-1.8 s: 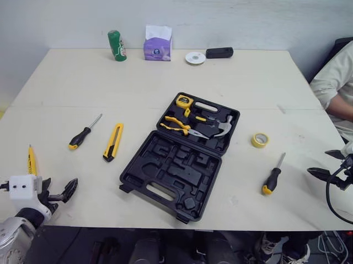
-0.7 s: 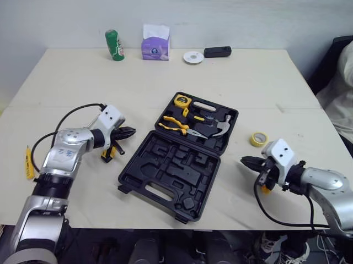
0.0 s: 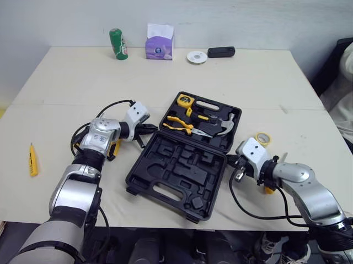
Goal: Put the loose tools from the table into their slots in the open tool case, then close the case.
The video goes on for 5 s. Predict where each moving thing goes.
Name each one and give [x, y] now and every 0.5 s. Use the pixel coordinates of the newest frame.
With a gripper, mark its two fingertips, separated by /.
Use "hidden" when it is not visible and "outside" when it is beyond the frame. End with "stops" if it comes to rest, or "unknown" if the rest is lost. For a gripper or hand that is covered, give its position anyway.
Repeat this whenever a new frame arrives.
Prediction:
black tool case: [185, 158] [184, 160] [186, 166] [187, 167] [189, 167] [188, 168] [186, 169] [189, 169] stops
black and yellow screwdriver: [85, 133] [81, 135] [79, 136] [79, 136] [79, 136] [77, 137] [74, 138] [78, 137] stops
black and yellow screwdriver: [275, 175] [272, 174] [269, 173] [269, 173] [269, 173] [267, 173] [265, 172] [269, 173] stops
yellow voltage tester pen: [33, 161] [29, 163] [26, 166] [26, 166] [26, 166] [24, 168] [22, 170] [26, 167] stops
left gripper: [157, 127]/[158, 129] [155, 133]/[156, 136] [151, 145]/[151, 149] [150, 149]/[149, 153] [150, 151]/[149, 155] [149, 154]/[147, 158] [129, 157]/[132, 162] [47, 182]/[68, 185] [16, 189]/[45, 191] [35, 171]/[57, 174] [59, 152]/[71, 156]
right gripper: [226, 156]/[226, 160] [226, 155]/[226, 159] [224, 155]/[224, 159] [223, 154]/[224, 158] [222, 152]/[223, 156] [221, 151]/[222, 155] [236, 145]/[234, 152] [309, 138]/[294, 150] [329, 132]/[310, 145] [287, 123]/[273, 141] [228, 114]/[221, 140]

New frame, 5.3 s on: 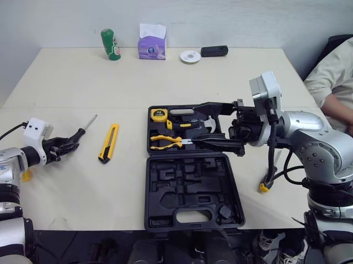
black and yellow screwdriver: [78, 135] [99, 118] [173, 144] [180, 162] [180, 163] [180, 164] [178, 165] stops
yellow voltage tester pen: [26, 166] [29, 161] hidden [29, 162] [30, 161] [30, 161] [31, 163] [33, 165] [35, 166] [36, 167] [36, 164]
left gripper: [73, 140]/[79, 145] [93, 122]/[100, 128] [159, 143]/[161, 153] [171, 156]/[172, 165] [175, 157]/[175, 163] [178, 158]/[179, 160] [180, 162]/[181, 164] [180, 164]/[180, 167] [179, 165]/[180, 168] [164, 167]/[168, 169] [91, 170]/[106, 171]
right gripper: [192, 108]/[190, 140] [207, 119]/[205, 149] [229, 146]/[222, 173] [233, 155]/[225, 181] [234, 153]/[225, 179] [235, 151]/[225, 177] [236, 149]/[225, 175] [235, 150]/[225, 175] [233, 151]/[223, 175] [237, 150]/[227, 173] [271, 146]/[258, 164]

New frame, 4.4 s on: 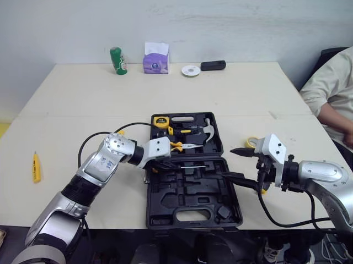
black and yellow screwdriver: [268, 175] [272, 177] [275, 178] [273, 176] [270, 174] [270, 174] [270, 174] [267, 173] [269, 171] [273, 160] [225, 159]
yellow voltage tester pen: [36, 168] [36, 164] [35, 161] [31, 165] [28, 168] hidden hidden [24, 169] stops
left gripper: [179, 166]/[180, 169] [105, 170]/[118, 171] [31, 173]/[57, 173] [9, 178]/[22, 178] [17, 157]/[42, 159] [118, 145]/[128, 168] [186, 148]/[181, 186] [198, 151]/[190, 190] [201, 149]/[193, 189] [192, 147]/[187, 181] [158, 157]/[156, 187]
right gripper: [230, 151]/[221, 174] [264, 147]/[252, 166] [298, 142]/[282, 157] [334, 152]/[312, 164] [328, 154]/[306, 167] [290, 164]/[275, 170] [275, 169]/[254, 173] [272, 169]/[258, 175] [273, 176]/[264, 178] [277, 166]/[268, 167] [231, 160]/[227, 171]

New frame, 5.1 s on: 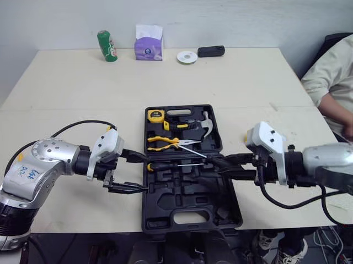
black and yellow screwdriver: [213, 160] [196, 173] [195, 172] [195, 171] [195, 171] [195, 172] stops
left gripper: [151, 160]/[149, 189] [153, 169]/[149, 198] [152, 168]/[149, 197] [152, 166]/[149, 196] [152, 165]/[150, 195] [153, 162]/[152, 191] [156, 159]/[155, 187] [160, 156]/[159, 185] [163, 155]/[164, 184] [165, 155]/[166, 185] [163, 151]/[167, 177]
right gripper: [219, 159]/[217, 173] [207, 167]/[208, 179] [205, 167]/[206, 178] [203, 166]/[205, 177] [202, 166]/[204, 176] [200, 161]/[203, 178] [193, 149]/[196, 176] [187, 150]/[188, 171] [189, 167]/[189, 172] [188, 170]/[189, 175] [191, 170]/[192, 174]

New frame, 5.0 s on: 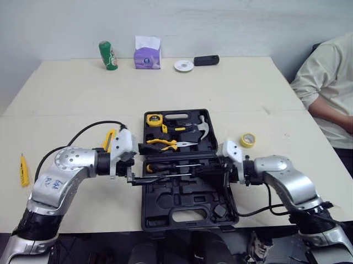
yellow voltage tester pen: [24, 170] [24, 169] [21, 171] [19, 172] [19, 172] [22, 169] [26, 164] [117, 152] [171, 179] [173, 184] [173, 182]
left gripper: [163, 151]/[167, 177] [42, 170]/[68, 174] [16, 175]/[39, 175] [1, 176]/[24, 174] [3, 174]/[30, 170] [13, 173]/[29, 170] [23, 171]/[31, 170] [110, 153]/[115, 160] [160, 175]/[160, 185] [163, 179]/[164, 189] [166, 172]/[166, 188]
right gripper: [191, 170]/[192, 174] [291, 137]/[272, 149] [258, 125]/[246, 144] [228, 119]/[222, 145] [201, 122]/[203, 155] [190, 124]/[194, 159] [189, 125]/[194, 160] [202, 136]/[203, 170] [207, 163]/[207, 197] [210, 162]/[207, 195] [210, 162]/[207, 194]

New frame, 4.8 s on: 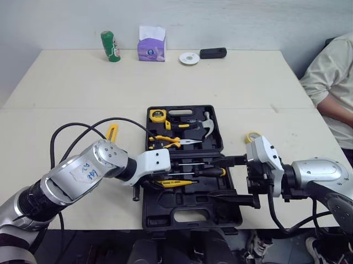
left gripper: [164, 179]/[164, 189] [168, 162]/[168, 188] [169, 169]/[169, 182] [171, 175]/[170, 178] [173, 178]/[172, 181] [173, 181]/[172, 184] [172, 179]/[172, 182] [172, 175]/[171, 178] [173, 182]/[173, 185] [177, 180]/[176, 183] [178, 177]/[177, 180]

